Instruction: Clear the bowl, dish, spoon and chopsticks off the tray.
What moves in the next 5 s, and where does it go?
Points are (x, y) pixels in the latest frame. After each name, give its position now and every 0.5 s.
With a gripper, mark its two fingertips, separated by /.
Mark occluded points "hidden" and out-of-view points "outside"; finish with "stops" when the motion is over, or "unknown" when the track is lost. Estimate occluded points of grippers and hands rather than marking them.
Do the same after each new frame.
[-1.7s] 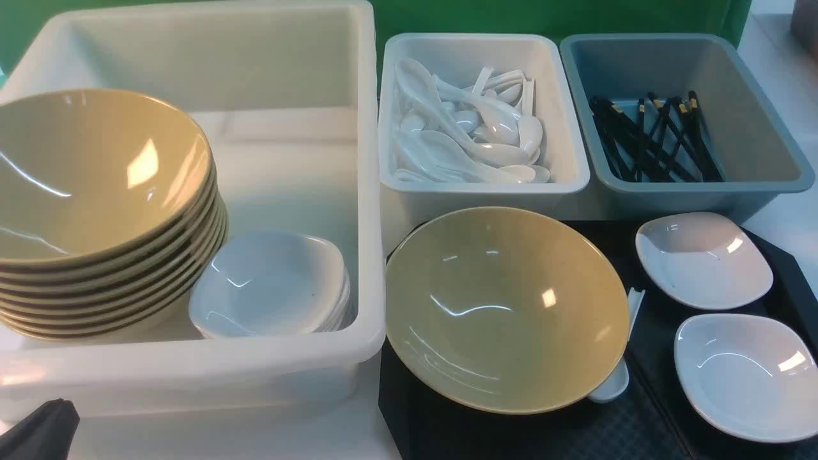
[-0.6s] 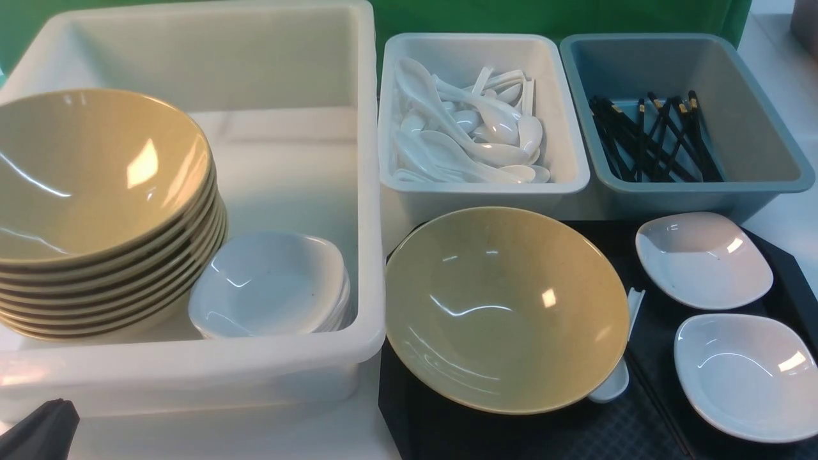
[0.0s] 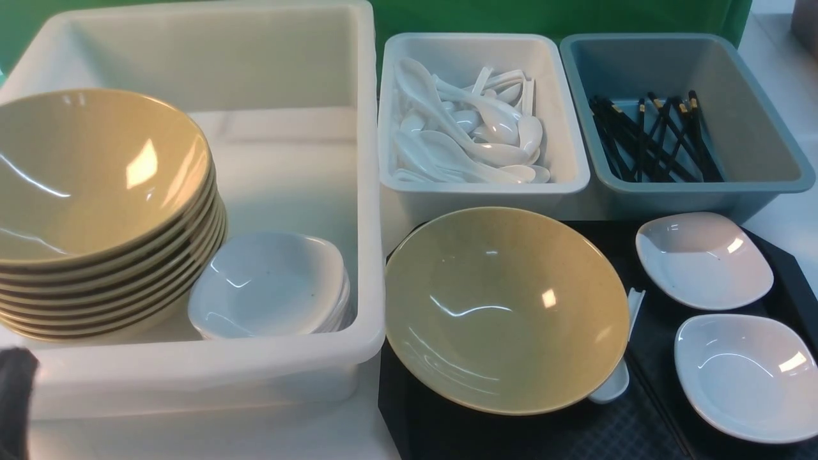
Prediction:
large beige bowl: (507, 310) (507, 310) (507, 310) (507, 310) (507, 310) (507, 310) (520, 312) (538, 314) (541, 306) (548, 286) (556, 266)
pair of black chopsticks: (634, 360) (634, 360) (634, 360) (634, 360) (634, 360) (634, 360) (631, 359) (626, 358) (623, 355) (614, 349) (605, 342)
robot's left gripper: (24, 361)/(24, 361) outside outside (17, 73)/(17, 73) (434, 156)/(434, 156) (558, 276)/(558, 276) (616, 326)/(617, 326) (581, 264)/(585, 267) (457, 209)/(486, 232) (464, 262)/(479, 274) (490, 183)/(491, 184)
robot's right gripper: outside outside outside outside outside (805, 348)/(810, 345) stops

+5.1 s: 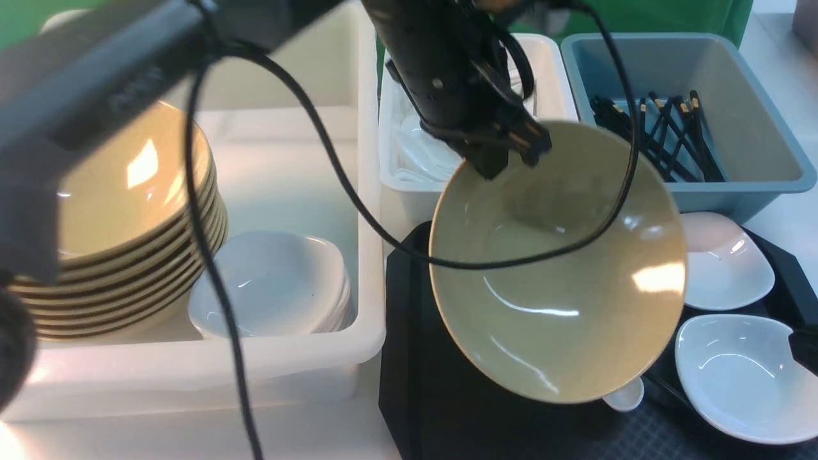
large beige bowl: (557, 262) (409, 45) (45, 102) (68, 155) (71, 160) stops
pair of black chopsticks: (603, 341) (603, 341) (603, 341) (603, 341) (603, 341) (603, 341) (603, 341) (603, 341) (599, 344) (616, 293) (680, 107)
robot's left gripper: (491, 164)/(492, 165) outside outside outside outside (32, 170)/(39, 168) outside (142, 393)/(144, 394) (141, 359)/(142, 360) (137, 356)/(138, 357) (131, 350)/(132, 351)
robot's right gripper: (800, 346)/(810, 341) (799, 347)/(811, 340) (798, 343)/(811, 337) (798, 341)/(811, 334) (796, 339)/(811, 333) (787, 348)/(801, 343) (715, 367)/(737, 352) (591, 324)/(618, 302) (562, 333)/(579, 319) (571, 269)/(581, 260) outside

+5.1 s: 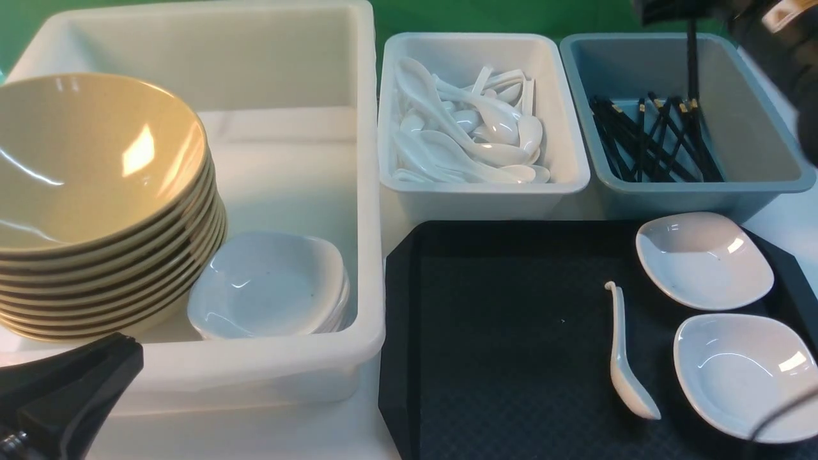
pair of black chopsticks: (693, 70) (663, 138) stops
small white dish: (749, 378) (749, 378) (749, 378) (725, 386) (716, 390) (700, 383) (707, 338) (591, 205) (457, 165) (374, 216) (291, 267)
white soup spoon: (626, 358) (622, 356) (620, 355) (622, 356) (622, 356) (627, 360) (624, 348) (619, 339) (620, 342) (623, 347) (625, 352)
robot's left gripper: (131, 349)/(132, 350) (133, 353)/(135, 354) (133, 353)/(135, 354) (148, 362)/(149, 363) (147, 362)/(148, 363) (147, 362)/(148, 363) (145, 361)/(147, 362) (139, 353)/(141, 354) (135, 348)/(137, 349) stops
robot's right gripper: outside (650, 78)/(690, 71) (727, 329)/(770, 319) (670, 389)/(708, 381) (739, 348)/(783, 341) (732, 365)/(756, 360) (769, 310)/(777, 307) (714, 134)/(721, 132) (338, 172)/(344, 169) (299, 216)/(323, 200) (586, 166)/(603, 157)

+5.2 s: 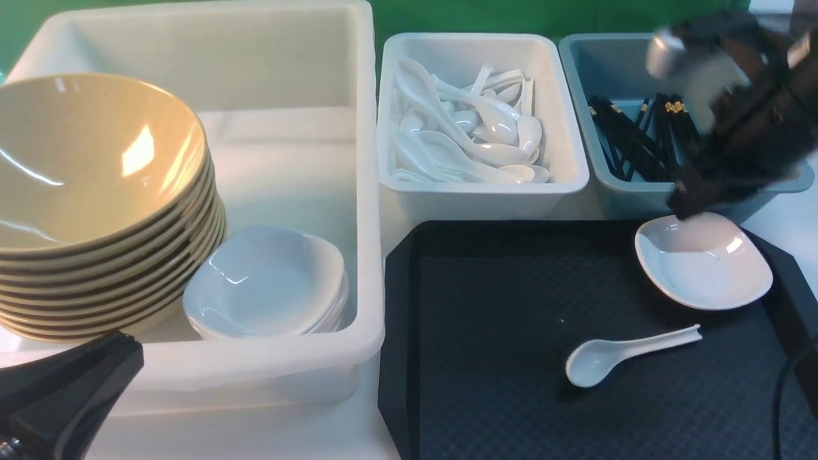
small white dish: (704, 261) (701, 264) (699, 268) (697, 271) (695, 272) (686, 282) (684, 292) (669, 243) (436, 190) (272, 238) (266, 279)
white soup spoon: (626, 354) (624, 355) (622, 356) (622, 356) (622, 355) (622, 355) (619, 359) (611, 364) (607, 369) (607, 369) (613, 365)
robot's right gripper: (674, 209)/(679, 207) (650, 278)/(653, 278) (636, 261)/(657, 259) (709, 246)/(748, 238) (738, 276)/(779, 278) (729, 277)/(747, 279) (720, 288)/(730, 287) (730, 243)/(738, 241) (447, 95)/(454, 92) (299, 177)/(329, 158) (556, 288)/(586, 263)

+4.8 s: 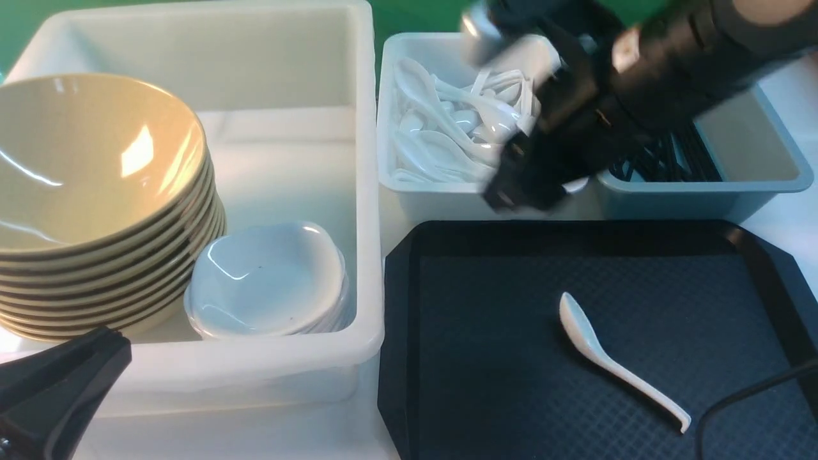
white soup spoon: (617, 360) (603, 374) (585, 325) (503, 166) (483, 88) (491, 78) stops
robot's left gripper: (117, 343)/(119, 343) (117, 342)/(118, 342) (117, 342)/(118, 343) (117, 342)/(118, 342) (116, 341)/(117, 342) (118, 343)/(119, 344) (118, 343)/(120, 344) (120, 346)/(122, 347) (123, 349)/(124, 350) (129, 356)/(130, 357) (134, 363)/(135, 364)
robot's right gripper: (496, 205)/(528, 180) (555, 350)/(583, 328) (559, 282)/(567, 276) outside outside (762, 183)/(766, 180) (738, 366)/(743, 363) (782, 363)/(789, 359) (812, 374)/outside outside outside

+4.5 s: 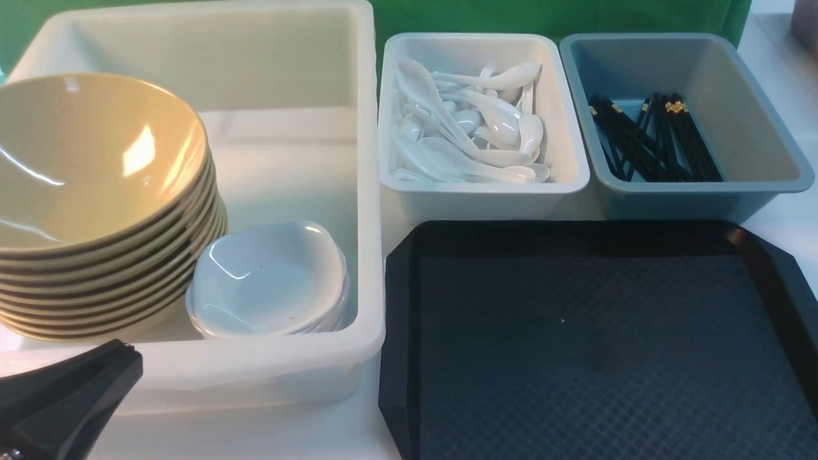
robot's left gripper: (129, 356)/(130, 357) (134, 363)/(135, 364) (134, 363)/(135, 364) (4, 326)/(6, 327) (69, 403)/(71, 404) (62, 413)/(64, 413) (71, 414)/(72, 414) stops

